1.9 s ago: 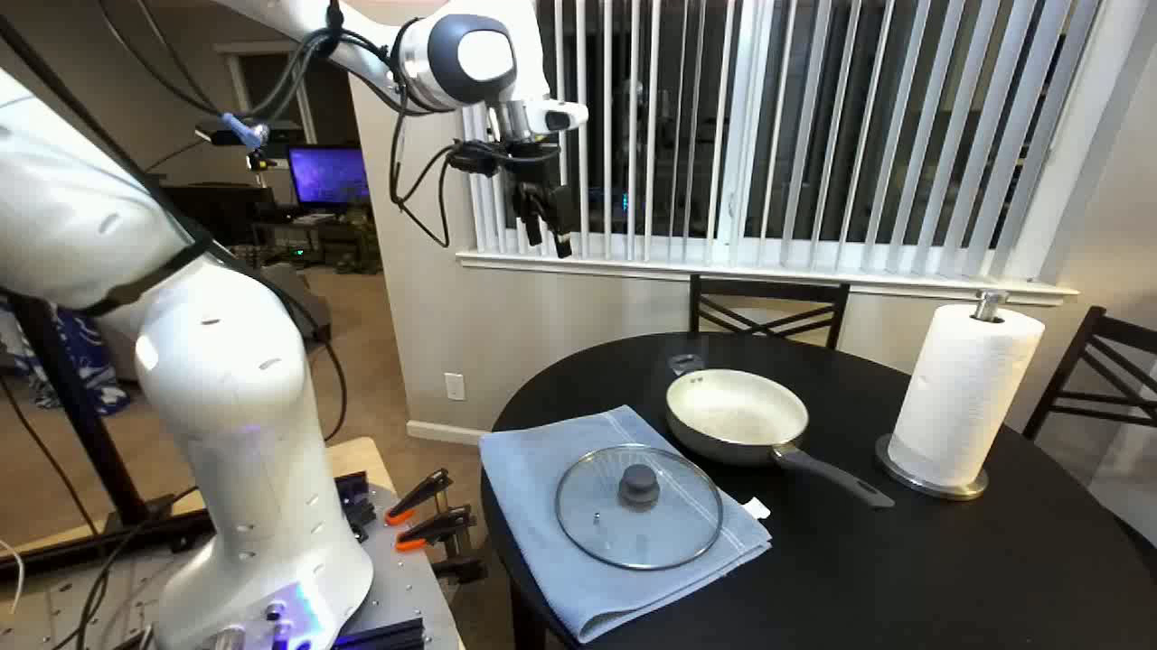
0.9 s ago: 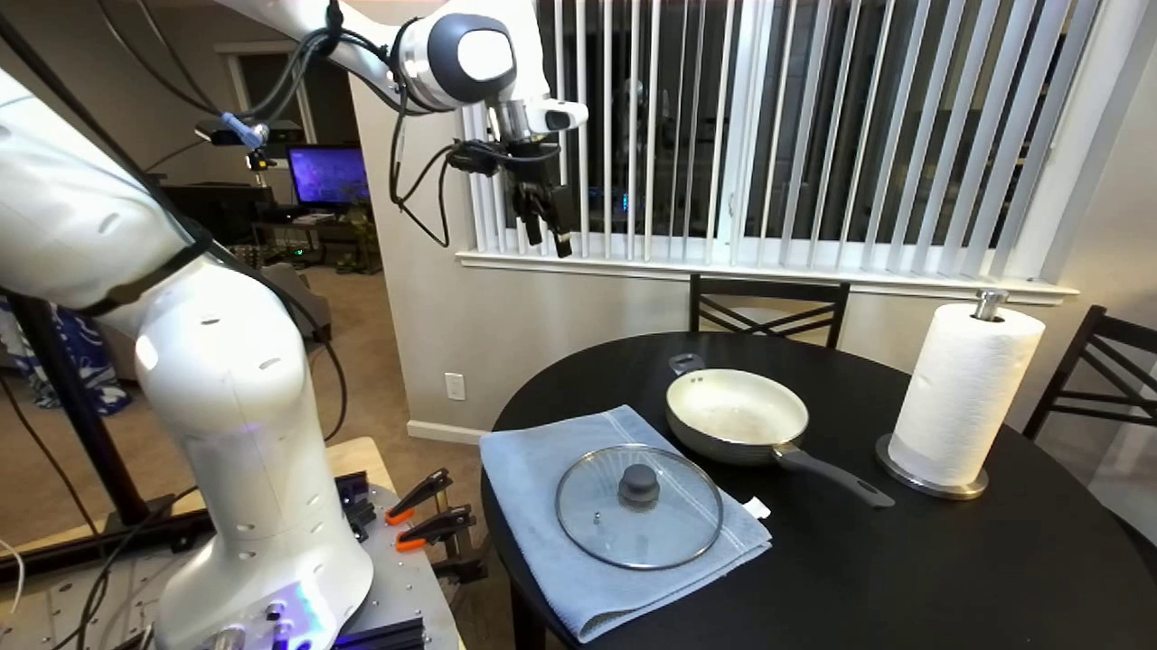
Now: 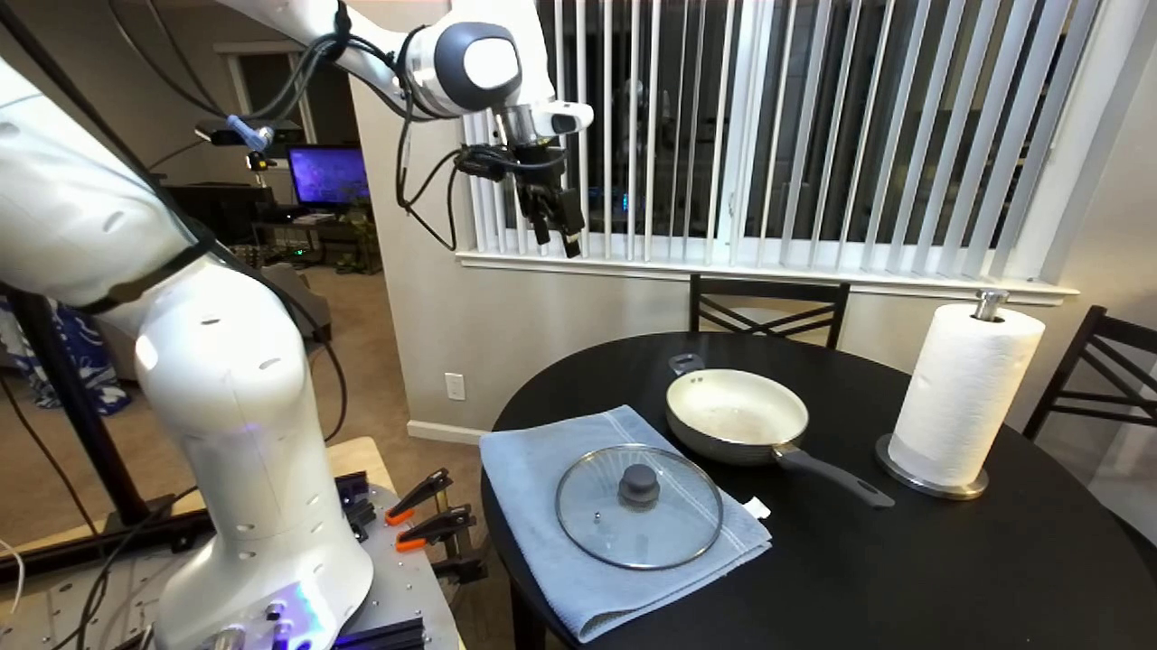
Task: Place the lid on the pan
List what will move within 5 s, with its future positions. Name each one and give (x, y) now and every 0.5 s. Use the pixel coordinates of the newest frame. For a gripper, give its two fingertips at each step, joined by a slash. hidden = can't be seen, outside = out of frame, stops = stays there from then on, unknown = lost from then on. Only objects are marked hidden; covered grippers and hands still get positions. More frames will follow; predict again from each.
gripper: (572, 256)/(546, 245) (628, 321)/(602, 301) (654, 389)/(628, 362) (649, 396)/(623, 369) (650, 405)/(624, 377) (660, 463)/(637, 430) (646, 495)/(624, 460) (652, 496)/(631, 460) (656, 497)/(636, 461) (659, 498)/(639, 462) (657, 498)/(643, 473)

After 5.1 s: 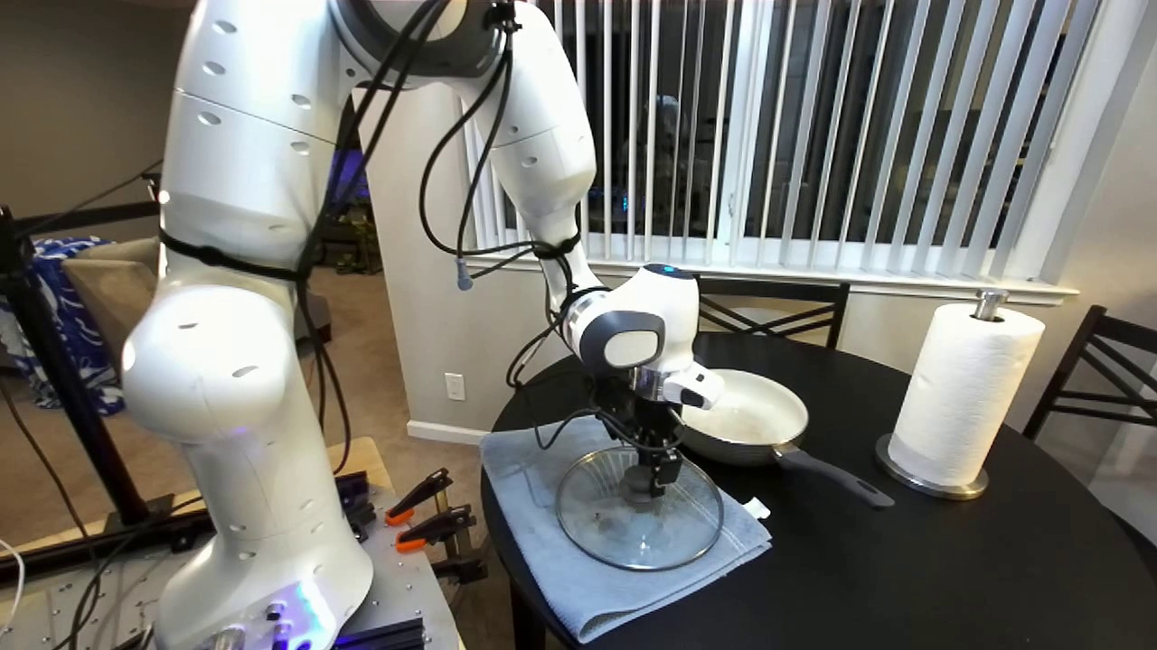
glass lid with grey knob: (638, 506) (638, 506) (638, 506) (638, 506) (638, 506) (638, 506) (636, 482) (644, 433) (665, 391) (692, 360) (712, 351)
gripper: (656, 494)/(644, 474) (656, 494)/(644, 474) (662, 502)/(644, 469) (656, 508)/(637, 472) (649, 508)/(631, 473) (643, 497)/(631, 475) (637, 481)/(626, 459) (643, 424)/(630, 404) (662, 363)/(645, 351) (691, 336)/(673, 328) (723, 331)/(705, 323)

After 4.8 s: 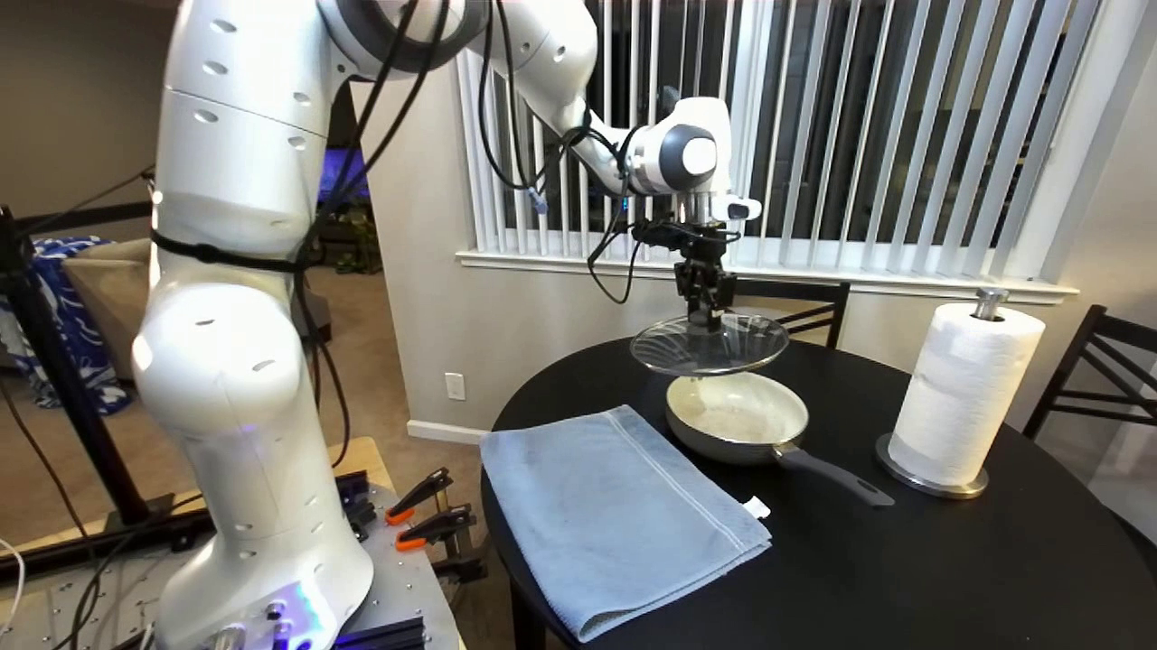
glass lid with grey knob: (709, 341) (717, 365) (726, 391) (735, 394) (741, 398) (743, 401) (740, 401) (735, 399) (730, 401) stops
gripper: (714, 330)/(696, 323) (724, 354)/(707, 343) (733, 384)/(718, 371) (743, 388)/(727, 375) (750, 391)/(734, 378) (753, 394)/(737, 380) (748, 394)/(733, 381) (743, 392)/(728, 379) (736, 394)/(720, 382) stops

